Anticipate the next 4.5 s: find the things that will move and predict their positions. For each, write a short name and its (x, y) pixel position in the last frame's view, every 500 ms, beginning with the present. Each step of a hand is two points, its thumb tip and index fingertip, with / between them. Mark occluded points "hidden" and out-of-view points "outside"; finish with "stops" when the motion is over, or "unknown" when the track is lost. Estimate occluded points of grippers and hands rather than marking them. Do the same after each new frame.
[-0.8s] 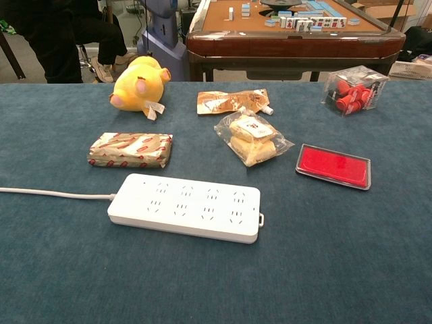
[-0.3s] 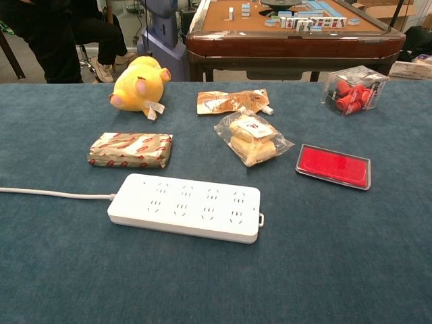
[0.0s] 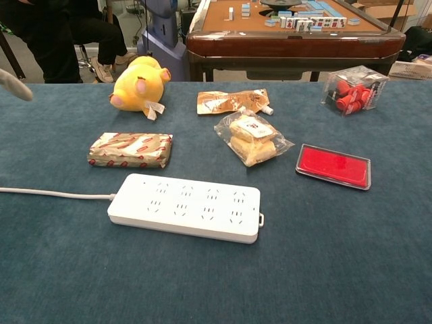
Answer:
robot hand: (0, 98)/(30, 98) (69, 132)/(118, 140) (90, 155)/(136, 161) (102, 178)/(144, 183) (100, 185)/(140, 192) (100, 188)/(139, 195) (95, 184)/(133, 189) (53, 157)/(100, 158) outside outside

